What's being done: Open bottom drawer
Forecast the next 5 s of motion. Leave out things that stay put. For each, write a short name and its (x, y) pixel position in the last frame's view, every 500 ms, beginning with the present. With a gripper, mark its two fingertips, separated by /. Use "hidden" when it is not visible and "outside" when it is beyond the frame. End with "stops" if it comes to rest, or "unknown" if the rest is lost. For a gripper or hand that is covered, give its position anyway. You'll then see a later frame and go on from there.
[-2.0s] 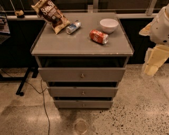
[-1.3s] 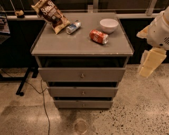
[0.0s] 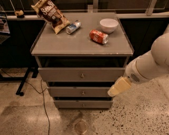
robot gripper: (109, 94)/(127, 67) (110, 95)/(127, 66) (111, 99)/(128, 70) (109, 105)/(123, 80) (105, 110)/(119, 88) (104, 111)/(118, 90) (104, 112)/(118, 91) (101, 112)/(119, 94) (99, 110)/(118, 95) (97, 109)/(116, 97) (97, 110)/(115, 98)

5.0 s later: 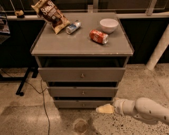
robot gripper: (97, 110)/(115, 98) (97, 112)/(114, 102) (96, 113)/(112, 105) (98, 111)/(109, 106) (102, 109)/(104, 108) (103, 109)/(104, 108) (103, 109)/(104, 108) (104, 110)/(105, 108) (104, 110)/(106, 109) (104, 111)/(105, 110) (103, 110)/(104, 109)

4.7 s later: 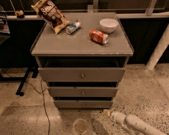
robot gripper: (103, 111)/(105, 110) (102, 110)/(104, 108) (101, 108)/(103, 107) (102, 107)/(103, 106) (102, 106)/(104, 105) (102, 104)/(103, 103) (101, 103)/(103, 101) (101, 101)/(102, 100) (100, 100)/(102, 99) (100, 99)/(101, 98) (100, 99)/(101, 98)

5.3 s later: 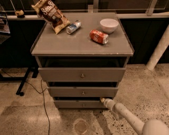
grey drawer with knob: (83, 102) (83, 102) (83, 103) (83, 103) (83, 105) (83, 106) (83, 106) (83, 106) (83, 107) stops
robot gripper: (100, 99)/(101, 98) (100, 99)/(102, 98) (101, 99)/(102, 98) (101, 100)/(102, 98) (102, 102)/(104, 100) (103, 103)/(104, 102) (102, 103)/(104, 102) (103, 104)/(104, 103) (103, 105)/(104, 104) (104, 107)/(105, 105) (104, 108)/(105, 106)

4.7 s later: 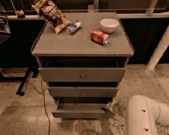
grey drawer with knob: (83, 108) (83, 108) (83, 109) (83, 109) (83, 110) (83, 111) (83, 111) (83, 112) stops
robot gripper: (104, 107)/(105, 106) (104, 108)/(105, 107) (104, 109)/(105, 107) (102, 111)/(104, 109) (102, 112)/(103, 111) (103, 114)/(104, 112) (104, 114)/(105, 113) (104, 116)/(105, 114) (104, 116)/(105, 115) (104, 117)/(105, 116) (105, 118)/(106, 116)

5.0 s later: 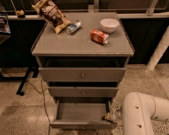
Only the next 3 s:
robot gripper: (105, 118)/(106, 116) (106, 116)/(107, 115) (106, 116)/(107, 114) (105, 115)/(108, 114) (103, 114)/(110, 111) (101, 112)/(113, 111) (101, 112)/(114, 111)

